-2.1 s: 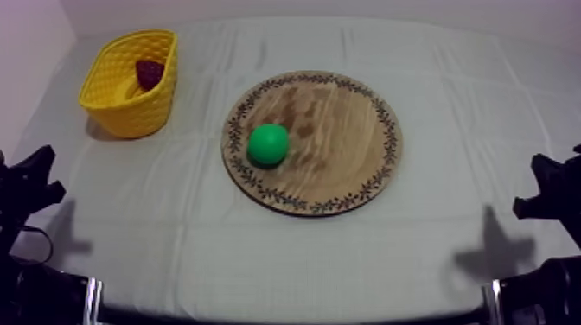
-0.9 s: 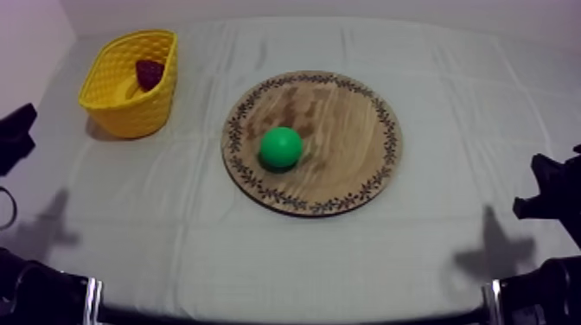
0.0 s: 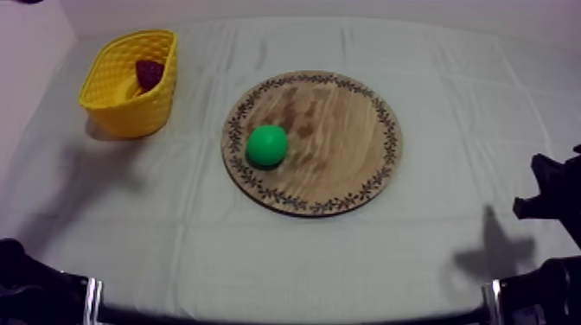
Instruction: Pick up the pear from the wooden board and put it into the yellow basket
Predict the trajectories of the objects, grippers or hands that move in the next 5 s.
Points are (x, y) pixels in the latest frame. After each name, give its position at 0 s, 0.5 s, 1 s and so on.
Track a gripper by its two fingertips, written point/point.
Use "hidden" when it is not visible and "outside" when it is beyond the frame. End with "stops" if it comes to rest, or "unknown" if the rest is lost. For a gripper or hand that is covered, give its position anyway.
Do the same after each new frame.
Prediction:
green pear: (266, 145) (278, 148) (284, 148) (276, 147) (281, 148) (284, 148) (280, 147) (275, 147) (273, 146) (276, 146) (266, 137)
robot's left gripper: outside (226, 19)/(226, 19) (260, 82)/(260, 82) (267, 101)/(267, 101) (265, 105)/(267, 106) (238, 101)/(285, 119) (236, 108)/(289, 125) (243, 123)/(295, 143) (251, 133)/(300, 154) (252, 137)/(296, 156) (255, 137)/(290, 153)

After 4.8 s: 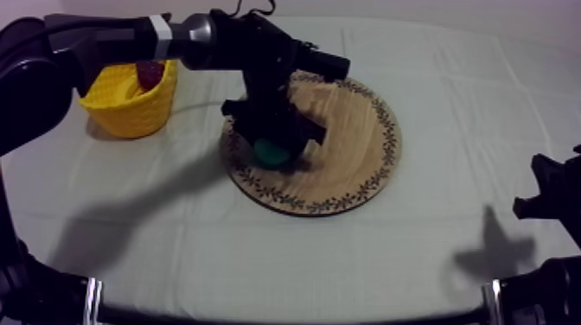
green pear: (272, 147) (256, 121) (168, 75) (123, 35) (132, 68) (137, 77) (147, 87) stops
robot's left gripper: (255, 139)/(292, 156) (240, 117)/(276, 131) (158, 77)/(195, 85) (114, 42)/(148, 41) (124, 78)/(155, 79) (126, 77)/(159, 77) (118, 68)/(166, 68) (103, 41)/(132, 37) (56, 14)/(58, 13) (23, 80)/(24, 80) (44, 157)/(44, 157)

